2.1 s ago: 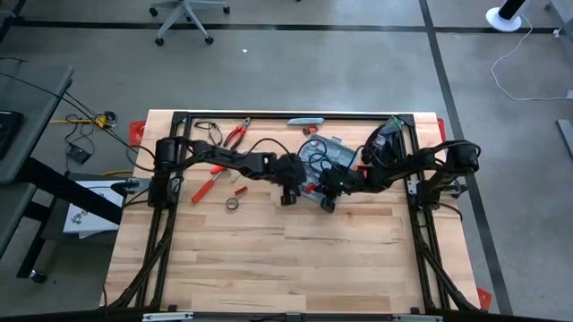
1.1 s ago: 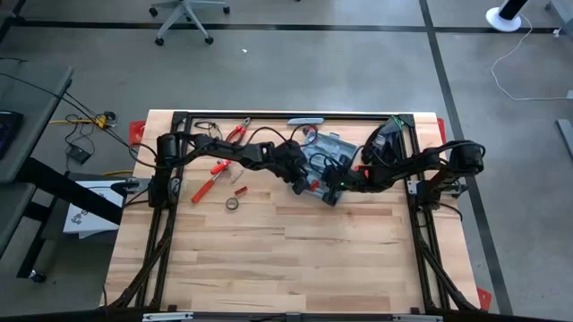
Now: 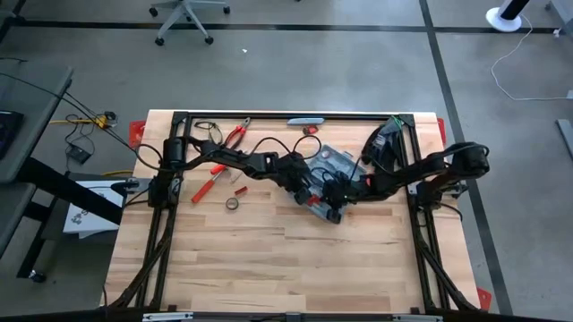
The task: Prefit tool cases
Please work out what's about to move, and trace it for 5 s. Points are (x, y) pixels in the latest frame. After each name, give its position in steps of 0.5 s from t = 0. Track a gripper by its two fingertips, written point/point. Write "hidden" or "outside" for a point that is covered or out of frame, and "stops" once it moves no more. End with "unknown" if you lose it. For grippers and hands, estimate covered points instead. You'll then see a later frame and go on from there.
grey plastic tool case: (328, 182) (329, 188) (316, 184) (315, 183) (321, 184) (328, 184) (331, 184) (332, 184) (334, 187) stops
small red bit holder: (312, 200) (312, 207) (315, 207) (316, 207) hidden (321, 208) (322, 208) (322, 207) (320, 208) stops
robot's left gripper: (307, 188)/(311, 194) (306, 197)/(310, 203) (305, 210)/(309, 216) (306, 206)/(310, 213) (308, 204)/(312, 211) (315, 200)/(318, 207) (316, 199)/(318, 206) (316, 195)/(318, 203) (316, 199)/(318, 207) (315, 197)/(317, 205) (314, 207)/(314, 214)

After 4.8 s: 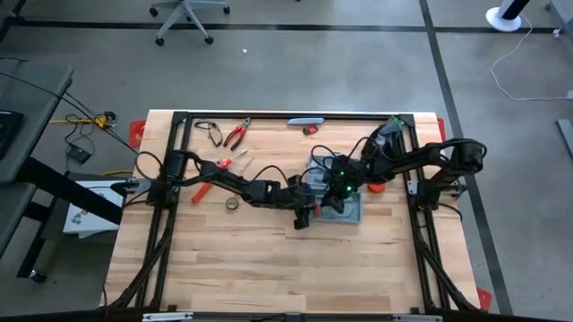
robot's left gripper: (315, 199)/(316, 208) (307, 205)/(308, 212) (308, 201)/(309, 208) (309, 202)/(310, 208) (314, 202)/(315, 208) (314, 202)/(315, 209) (314, 203)/(315, 209) (312, 194)/(313, 201) (291, 189)/(292, 195) (296, 188)/(297, 195) (301, 187)/(300, 193)
robot's right gripper: (321, 205)/(322, 201) (316, 204)/(318, 200) (313, 205)/(315, 201) (314, 213)/(315, 210) (313, 213)/(313, 209) (314, 216)/(314, 211) (313, 216)/(314, 213) (307, 204)/(307, 201) (322, 203)/(324, 198) (331, 207)/(333, 202) (326, 207)/(327, 205)

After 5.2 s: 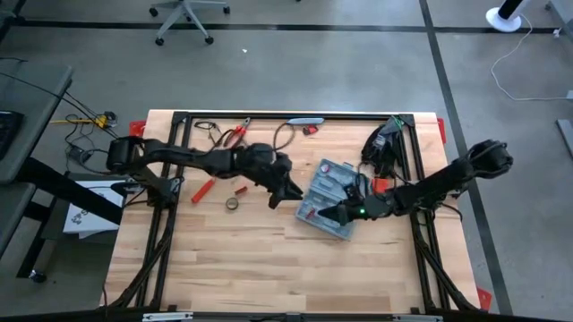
grey plastic tool case: (334, 199) (334, 199) (334, 199) (334, 199) (329, 195) (324, 188) stops
small red bit holder: (311, 214) (311, 214) hidden hidden hidden hidden hidden hidden hidden hidden (304, 200)
robot's left gripper: (303, 193)/(303, 197) (289, 191)/(289, 195) (275, 193)/(275, 197) (277, 193)/(276, 197) (276, 194)/(275, 198) (276, 197)/(275, 201) (289, 199)/(288, 203) (299, 197)/(299, 201) (299, 197)/(301, 205) (301, 197)/(303, 207) (300, 194)/(297, 205)
robot's right gripper: (319, 212)/(320, 211) (318, 204)/(322, 204) (304, 215)/(308, 216) (312, 214)/(317, 216) (306, 208)/(311, 210) (305, 201)/(310, 202) (304, 199)/(309, 201) (302, 200)/(306, 201) (302, 198)/(307, 199) (306, 198)/(311, 199) (311, 206)/(315, 206)

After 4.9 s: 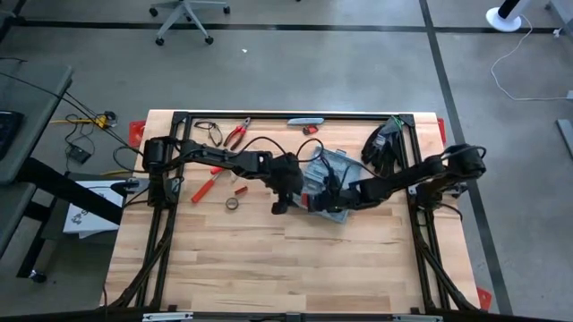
grey plastic tool case: (326, 184) (326, 184) (321, 186) (314, 191) (310, 191) stops
robot's left gripper: (301, 195)/(298, 206) (307, 192)/(302, 201) (293, 198)/(291, 205) (290, 206)/(290, 208) (291, 173)/(291, 174) (287, 176)/(287, 177) (298, 193)/(298, 194) (292, 223)/(292, 223) (304, 198)/(304, 199) (311, 201)/(311, 202) (306, 203)/(305, 209)
robot's right gripper: (309, 203)/(314, 203) (317, 220)/(322, 220) (325, 225)/(330, 224) (324, 221)/(329, 220) (312, 222)/(316, 221) (318, 217)/(323, 216) (320, 220)/(325, 219) (315, 223)/(320, 221) (314, 221)/(319, 220) (336, 214)/(341, 213) (335, 214)/(340, 213)

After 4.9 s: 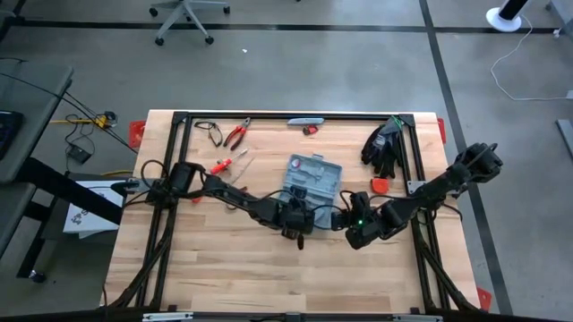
grey plastic tool case: (310, 191) (307, 200) (303, 199) (310, 201) (310, 201) (307, 200) (302, 206) (302, 207) (303, 207) (305, 206) (309, 202)
small red bit holder: hidden hidden hidden (300, 216) (300, 216) (301, 216) (303, 221) (304, 222) (307, 221) (311, 219) (316, 215)
robot's left gripper: (305, 205)/(305, 209) (309, 212)/(306, 223) (303, 206)/(300, 218) (291, 208)/(290, 215) (298, 213)/(298, 213) (297, 208)/(297, 209) (298, 224)/(298, 224) (299, 218)/(300, 221) (300, 220)/(302, 224) (301, 212)/(303, 216) (308, 212)/(312, 215)
robot's right gripper: (335, 214)/(340, 213) (335, 214)/(340, 213) (336, 215)/(341, 214) (310, 225)/(312, 225) (309, 216)/(309, 216) (309, 214)/(309, 214) (312, 215)/(312, 215) (313, 216)/(313, 216) (317, 218)/(317, 218) (316, 223)/(316, 223) (313, 229)/(313, 229)

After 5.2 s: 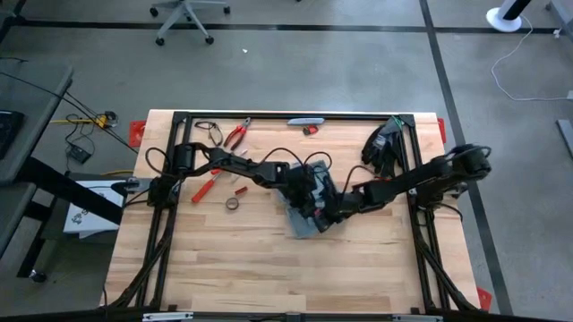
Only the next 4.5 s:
grey plastic tool case: (311, 199) (310, 192) (312, 190) (322, 194) (324, 194) (324, 189) (324, 189) (321, 192) (318, 194) (315, 196)
small red bit holder: (318, 213) (324, 204) (331, 196) (340, 199) (339, 202) (332, 205) (331, 205) (325, 209) (320, 212) (316, 214)
robot's left gripper: (308, 211)/(311, 215) (314, 203)/(319, 205) (321, 210)/(326, 210) (315, 217)/(320, 219) (292, 206)/(299, 210) (293, 188)/(299, 191) (321, 189)/(325, 192) (299, 203)/(304, 207) (287, 205)/(291, 210) (306, 204)/(309, 208)
robot's right gripper: (316, 221)/(316, 221) (335, 208)/(335, 208) (338, 190)/(338, 190) (350, 193)/(350, 193) (355, 203)/(355, 203) (345, 213)/(345, 213) (342, 205)/(342, 205) (342, 205)/(342, 205) (334, 206)/(334, 206) (323, 212)/(323, 212)

